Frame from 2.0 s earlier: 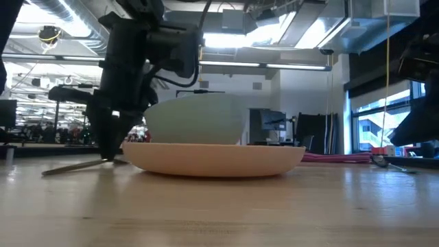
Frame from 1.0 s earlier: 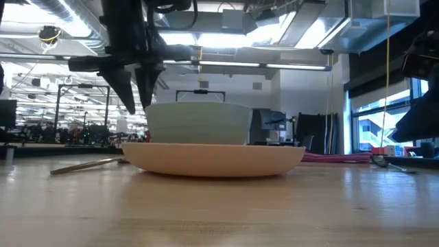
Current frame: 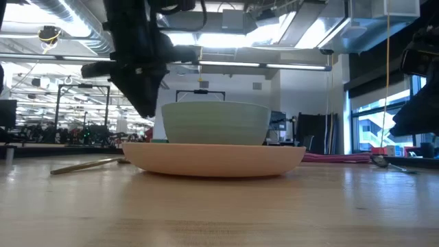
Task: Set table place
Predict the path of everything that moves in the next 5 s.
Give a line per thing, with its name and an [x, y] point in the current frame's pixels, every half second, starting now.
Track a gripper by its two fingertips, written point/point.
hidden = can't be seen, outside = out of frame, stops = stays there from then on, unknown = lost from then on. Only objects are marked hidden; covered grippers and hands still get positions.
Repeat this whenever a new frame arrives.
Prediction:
silver spoon: [391, 165] [391, 165] [391, 165] [391, 165] [391, 165] [391, 165] [391, 165] [391, 165] [391, 165] [392, 165] [379, 159]
robot's left gripper: [147, 117]/[152, 116] [159, 81]/[163, 81] [160, 73]/[164, 74] [165, 68]/[167, 69] [188, 67]/[189, 66] [215, 18]/[215, 13] [219, 22]/[219, 18] stops
robot's right gripper: [395, 124]/[391, 134] [358, 102]/[359, 114] [341, 77]/[344, 93] [318, 65]/[320, 80] [314, 64]/[314, 71] [344, 93]/[344, 102] [376, 149]/[382, 152] [378, 154]/[387, 156] [390, 164]/[399, 165] [385, 166]/[394, 167] [379, 166]/[380, 166]

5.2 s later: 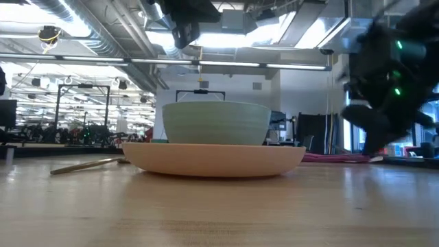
silver spoon: [370, 154] [310, 71] [257, 81] [249, 108] [244, 112] [241, 117] stops
robot's left gripper: [218, 19]/[218, 19] outside outside outside outside outside outside outside outside outside outside
robot's right gripper: [364, 157]/[365, 156] [304, 79]/[304, 79] [246, 84]/[246, 84] [243, 120]/[243, 120] [233, 124]/[233, 124] [229, 131]/[230, 132] [227, 86]/[229, 90] outside outside outside outside

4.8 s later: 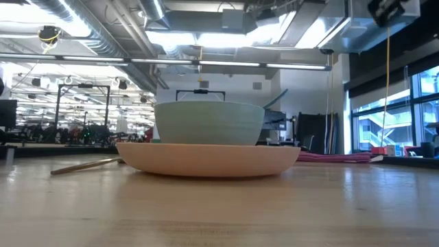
robot's left gripper: outside outside outside [93, 20]/[90, 17] [92, 31]/[86, 27] [108, 53]/[104, 49] [112, 53]/[109, 49] [113, 58]/[111, 56] stops
robot's right gripper: outside outside [400, 5]/[388, 15] [373, 29]/[365, 35] [355, 45]/[350, 51] [348, 54]/[344, 58] stops

